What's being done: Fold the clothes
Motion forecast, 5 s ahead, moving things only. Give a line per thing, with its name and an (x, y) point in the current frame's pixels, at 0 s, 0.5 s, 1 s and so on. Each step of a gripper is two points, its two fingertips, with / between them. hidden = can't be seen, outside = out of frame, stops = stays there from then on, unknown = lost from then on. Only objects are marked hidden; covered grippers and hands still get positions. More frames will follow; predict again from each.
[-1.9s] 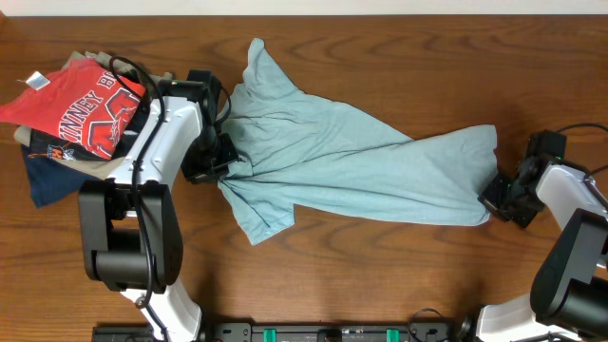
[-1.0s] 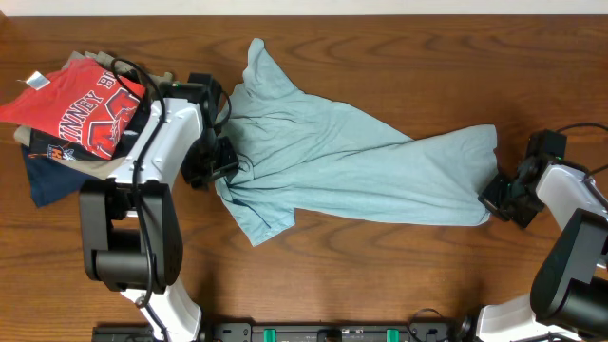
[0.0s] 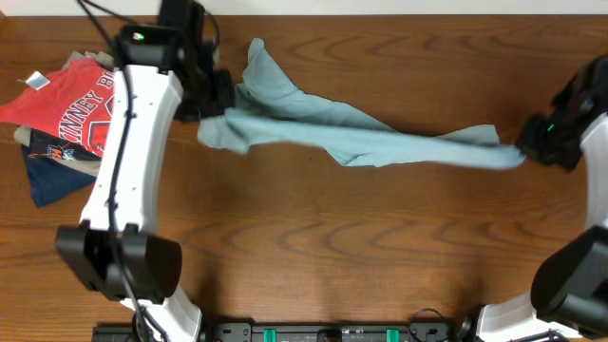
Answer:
light blue t-shirt: (329, 128) (366, 105) (309, 78) (350, 103) (363, 30) (332, 46) (368, 104) (375, 135) (374, 141) (371, 137) (368, 127)
robot's left gripper: (221, 106)/(223, 106) (161, 19)/(163, 18) (75, 5)/(76, 4) outside outside (192, 16)/(193, 15) (235, 140)/(236, 140) (238, 207)/(239, 207) (236, 212)/(237, 211) (243, 166)/(244, 165) (240, 135)/(241, 134)
robot's right gripper: (525, 151)/(525, 151) (606, 71)/(606, 71) outside outside outside (597, 42)/(597, 42) (562, 161)/(562, 161) (557, 212)/(557, 212) (558, 215)/(558, 215) (546, 175)/(546, 175) (527, 151)/(527, 151)

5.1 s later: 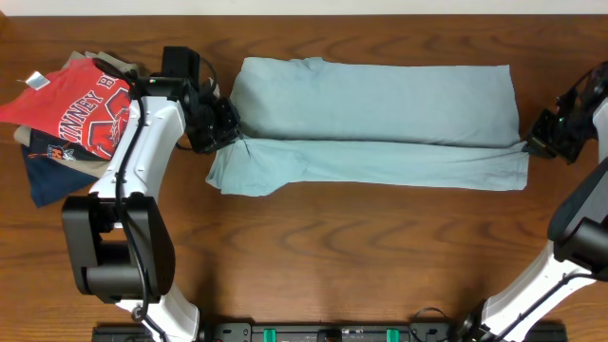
robot's left gripper: (239, 133)/(241, 132) (225, 142)/(243, 131) (230, 171)/(250, 161) (235, 170)/(250, 163) (218, 166)/(236, 161) (228, 167)/(242, 163) (230, 163)/(237, 162) (246, 159)/(247, 158) (213, 104)/(214, 104) (240, 146)/(256, 139) (249, 152)/(266, 148)
robot's right gripper: (526, 148)/(526, 148) (516, 139)/(535, 152) (513, 178)/(518, 181) (515, 180)/(519, 182) stops

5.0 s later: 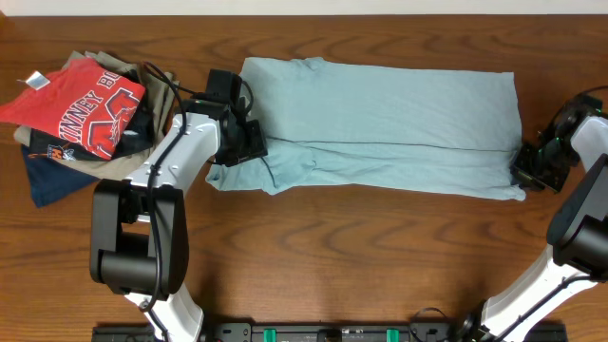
robot's left gripper: (249, 152)/(266, 148) (243, 156)/(258, 152) (252, 131)/(253, 131) (224, 98)/(241, 82) (278, 122)/(300, 113) (311, 146)/(333, 141) (316, 141)/(332, 136) (331, 112)/(332, 112) (329, 131)/(332, 129) (323, 143)/(336, 137) (322, 137)/(328, 134)

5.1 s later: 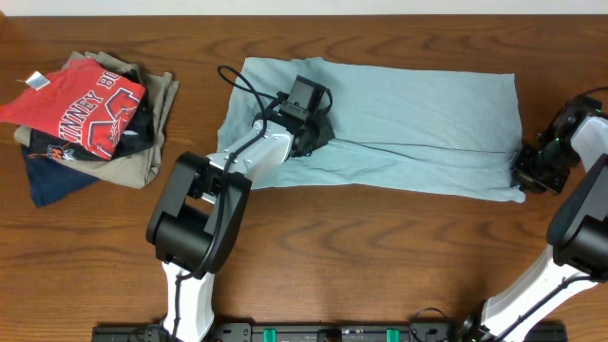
light blue t-shirt: (368, 129) (369, 129) (363, 130) (352, 133) (351, 134) (351, 134) (351, 134) (351, 134) (351, 134) (359, 137) (368, 140)
robot's left gripper: (325, 134)/(326, 134) (313, 105)/(325, 97) (288, 155)/(302, 149) (269, 154)/(284, 149) (268, 154)/(284, 149) (268, 154)/(283, 149) (268, 154)/(283, 149) (266, 154)/(284, 148) (267, 140)/(293, 134) (310, 124)/(339, 127) (270, 125)/(299, 123)
robot's right gripper: (514, 186)/(519, 189) (513, 186)/(521, 190) (518, 183)/(527, 189) (504, 170)/(515, 177) (489, 176)/(497, 182) (494, 174)/(494, 174) (509, 137)/(519, 145) (497, 164)/(508, 173) (485, 188)/(493, 195) (533, 195)/(539, 199) (537, 162)/(551, 173)

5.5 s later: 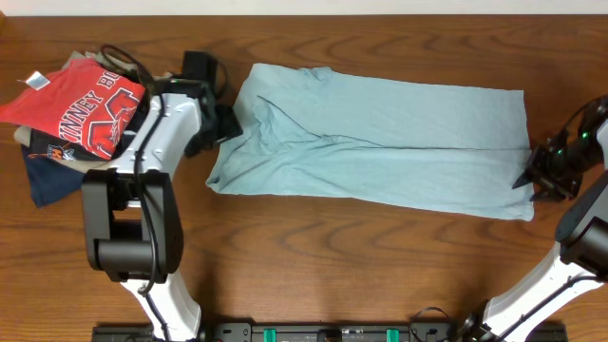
light blue t-shirt: (376, 143) (376, 143) (377, 144) (383, 162) (388, 176) stops
robot's left gripper: (202, 144)/(232, 131) (205, 188)/(231, 175) (213, 190)/(225, 184) (218, 218)/(219, 218) (217, 231)/(226, 226) (209, 189)/(232, 178) (215, 84)/(244, 77) (239, 90)/(265, 85) (268, 100)/(269, 100) (265, 104)/(266, 103) (272, 77)/(294, 76)
robot's right gripper: (515, 189)/(530, 200) (516, 201)/(535, 213) (518, 216)/(520, 217) (541, 223)/(541, 223) (560, 209)/(567, 213) (566, 175)/(579, 184) (538, 138)/(550, 147) (523, 134)/(536, 143) (523, 135)/(535, 144) (531, 130)/(542, 138) (530, 131)/(542, 139)

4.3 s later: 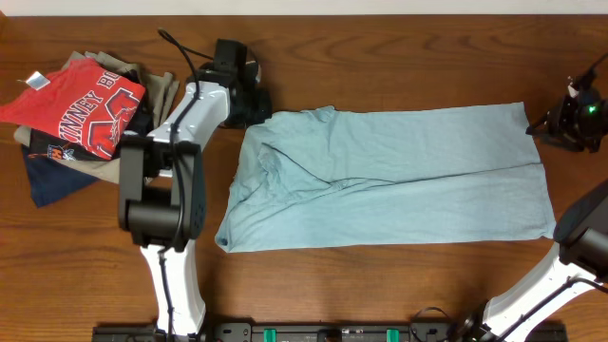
robot's left gripper: (266, 111)/(267, 111) (266, 82)/(286, 81) (271, 102)/(294, 100) (277, 126)/(278, 126) (272, 132)/(273, 132) (266, 161)/(289, 159) (251, 133)/(274, 129) (269, 144)/(281, 143) (274, 150)/(275, 150) (276, 120)/(277, 120) (269, 127)/(283, 125)
robot's right gripper: (529, 131)/(540, 139) (531, 130)/(542, 138) (530, 133)/(541, 140) (530, 133)/(541, 141) (531, 136)/(542, 143) (532, 137)/(544, 144) (532, 137)/(544, 144) (532, 137)/(544, 145) (532, 136)/(544, 144) (525, 92)/(543, 99) (505, 95)/(527, 102)

